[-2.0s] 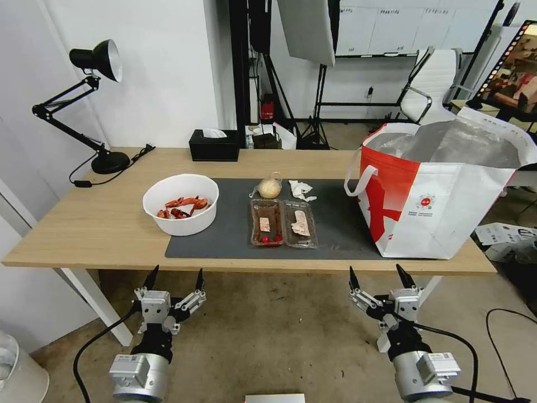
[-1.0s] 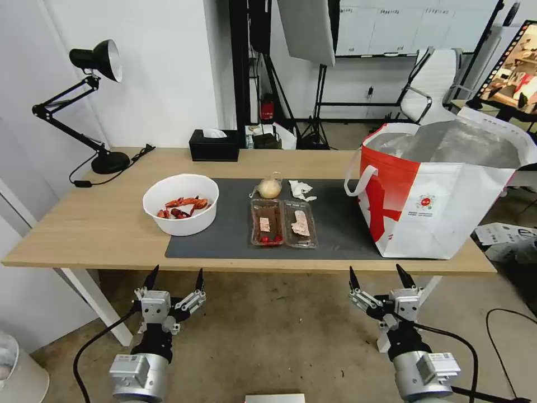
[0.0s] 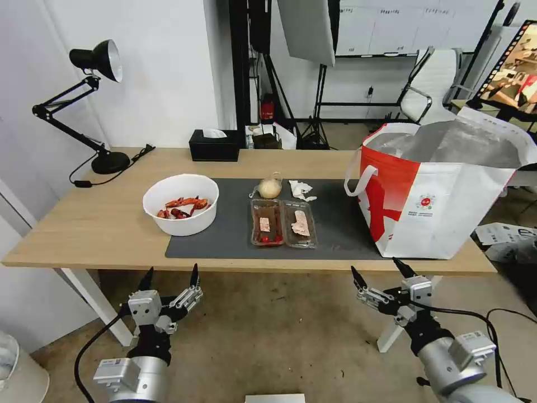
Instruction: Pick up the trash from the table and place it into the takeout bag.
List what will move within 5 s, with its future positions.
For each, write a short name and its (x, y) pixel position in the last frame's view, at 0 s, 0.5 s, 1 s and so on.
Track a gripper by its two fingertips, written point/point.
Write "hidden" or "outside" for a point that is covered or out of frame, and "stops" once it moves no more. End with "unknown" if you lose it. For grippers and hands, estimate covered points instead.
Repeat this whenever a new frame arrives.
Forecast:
clear plastic clamshell container: (283, 223) (283, 223) (283, 223) (283, 223) (283, 223) (283, 223) (279, 222) (274, 220) (269, 219) stops
robot's left gripper: (150, 271)/(196, 266) (149, 269)/(196, 265) (145, 270)/(192, 267) (139, 277)/(186, 272) (139, 280)/(184, 274) (138, 279)/(184, 274) (140, 280)/(185, 275) (139, 281)/(186, 275) (139, 278)/(186, 273) (144, 273)/(189, 268) (186, 267)/(216, 260)
robot's right gripper: (396, 259)/(354, 268) (380, 261)/(344, 260) (316, 264)/(298, 245) (295, 250)/(280, 228) (285, 245)/(271, 221) (281, 246)/(267, 223) (292, 238)/(276, 217) (276, 235)/(257, 216) (280, 216)/(263, 197) (287, 175)/(268, 185) (271, 203)/(268, 206)

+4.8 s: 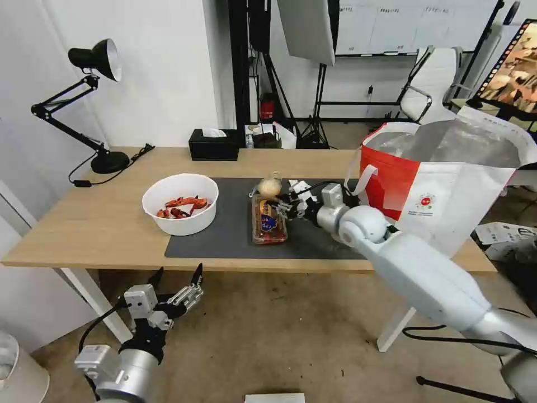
clear plastic clamshell container: (269, 219) (269, 219) (269, 219) (269, 219) (269, 219) (269, 219) (269, 219) (267, 210) (258, 158) (300, 138) (355, 128)
robot's left gripper: (162, 270)/(202, 265) (203, 256)/(227, 246) (227, 225)/(245, 213) (243, 227)/(262, 213) (246, 234)/(266, 220) (252, 231)/(267, 221) (257, 226)/(261, 223) (258, 219)/(258, 218) (244, 171)/(244, 171) (326, 99)/(326, 99) (407, 116)/(407, 116)
robot's right gripper: (277, 197)/(268, 203) (270, 206)/(270, 206) (270, 204)/(270, 204) (270, 203)/(270, 203) (270, 203)/(270, 203) (273, 203)/(273, 203) (274, 205)/(274, 205) (277, 185)/(277, 185) (334, 195)/(318, 200) (377, 221)/(339, 234) (389, 230)/(349, 242)

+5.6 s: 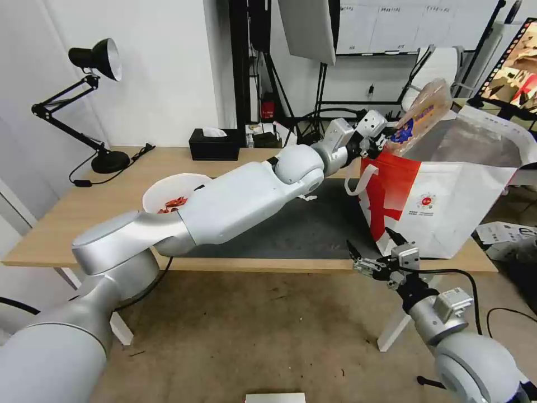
robot's left gripper: (395, 129)/(395, 129) (384, 123)/(400, 134) (310, 133)/(344, 152) (231, 190)/(266, 207) (184, 254)/(224, 264) (186, 257)/(225, 267) (188, 257)/(227, 268) (187, 255)/(227, 266) (184, 255)/(223, 265) stops
robot's right gripper: (388, 229)/(348, 241) (385, 227)/(346, 238) (393, 216)/(352, 226) (406, 217)/(363, 227) (414, 259)/(371, 265) (405, 268)/(363, 274) (400, 269)/(359, 275) (359, 244)/(324, 258) (323, 201)/(292, 214) (329, 173)/(297, 177) (334, 173)/(303, 172)

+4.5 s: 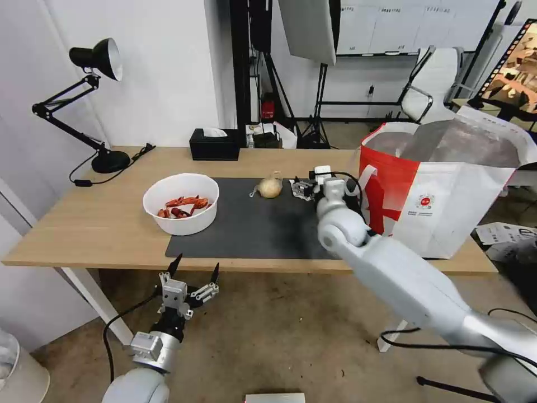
crumpled white tissue: (301, 190) (301, 190) (301, 190) (301, 190) (301, 190) (301, 190) (304, 184) (307, 178) (347, 158) (412, 128) (451, 110)
robot's left gripper: (180, 256)/(219, 264) (182, 258)/(221, 265) (181, 257)/(220, 265) (183, 257)/(222, 265) (185, 255)/(224, 264) (185, 250)/(225, 261) (188, 253)/(228, 264) (191, 254)/(231, 265) (189, 254)/(228, 264) (189, 253)/(229, 263) (199, 255)/(240, 266)
robot's right gripper: (329, 173)/(297, 177) (334, 172)/(304, 172) (327, 174)/(298, 174) (316, 179)/(289, 183) (319, 183)/(292, 188) (319, 186)/(293, 191) (312, 191)/(302, 193) (310, 191)/(310, 191) (314, 165)/(314, 165) (394, 109)/(393, 109) (458, 131)/(452, 131)

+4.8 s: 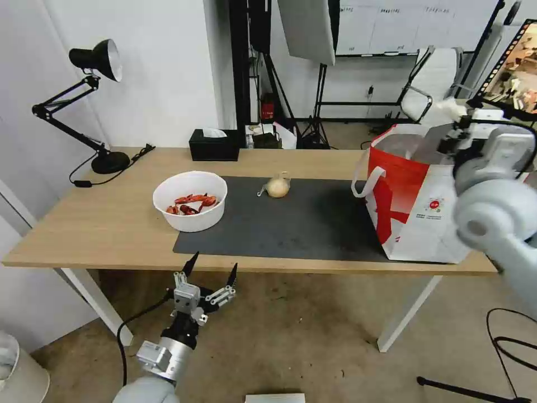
robot's left gripper: (197, 255)/(238, 265) (197, 253)/(239, 265) (196, 251)/(238, 262) (187, 254)/(230, 264) (193, 264)/(233, 274) (194, 268)/(235, 278) (193, 267)/(234, 278) (194, 265)/(235, 277) (190, 268)/(231, 279) (185, 270)/(225, 279) (183, 269)/(223, 278)
robot's right gripper: (459, 126)/(459, 126) (468, 133)/(444, 133) (424, 126)/(382, 129) (393, 205)/(352, 216) (395, 259)/(355, 266) (392, 262)/(353, 267) (386, 264)/(348, 270) (354, 224)/(320, 233) (301, 168)/(272, 175) (293, 177)/(267, 185) (289, 186)/(270, 191)

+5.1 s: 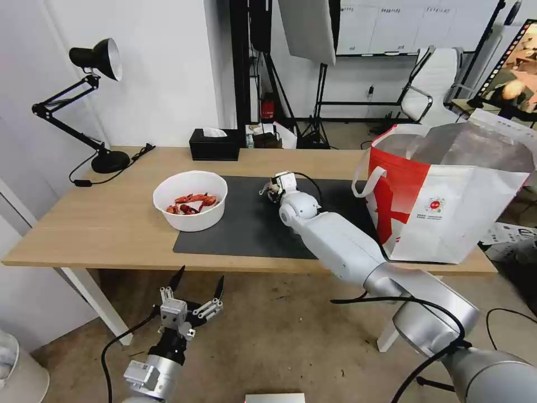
yellow onion: (279, 186) (288, 165) (386, 119) (432, 129) (438, 138) hidden hidden hidden hidden hidden hidden
robot's left gripper: (182, 269)/(223, 277) (181, 267)/(223, 276) (184, 260)/(225, 270) (189, 262)/(230, 273) (189, 263)/(231, 274) (190, 264)/(232, 275) (181, 260)/(225, 270) (178, 260)/(222, 268) (178, 261)/(222, 269) (166, 248)/(210, 254) (157, 213)/(193, 214)
robot's right gripper: (289, 186)/(272, 190) (289, 170)/(286, 171) (385, 118)/(382, 118) (444, 136)/(439, 137) (460, 137)/(426, 140) (465, 140)/(414, 144) (412, 129)/(369, 131) (381, 232)/(344, 240) (377, 262)/(341, 268) stops

